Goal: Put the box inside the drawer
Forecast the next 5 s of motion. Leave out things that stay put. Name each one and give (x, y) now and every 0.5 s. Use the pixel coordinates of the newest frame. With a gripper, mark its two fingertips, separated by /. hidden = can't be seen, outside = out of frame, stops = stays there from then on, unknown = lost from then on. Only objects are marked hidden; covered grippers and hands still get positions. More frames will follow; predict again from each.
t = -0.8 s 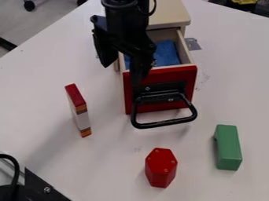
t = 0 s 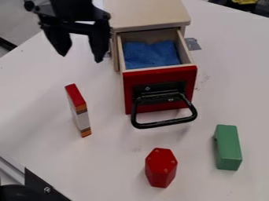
red, orange and white box: (78, 110) (78, 110) (78, 110) (78, 110) (77, 111) (72, 112) (69, 112) (72, 91) (80, 56) (90, 29) (112, 28)
black robot gripper: (63, 56)/(98, 63) (44, 76)/(83, 76) (43, 93)/(86, 90) (48, 100)/(88, 97) (49, 109)/(88, 105) (47, 122)/(82, 119) (55, 120)/(78, 118) (61, 96)/(80, 94) (67, 59)/(86, 55) (76, 29)/(95, 23) (98, 30)/(115, 23)

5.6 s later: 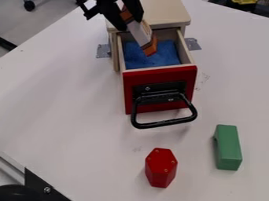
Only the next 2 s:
red, orange and white box: (138, 28) (143, 36) (148, 43) (150, 49) (147, 55)
black robot gripper: (124, 31)/(140, 22) (130, 39)/(145, 30) (136, 47)/(149, 36) (138, 50)/(151, 39) (134, 56)/(151, 37)

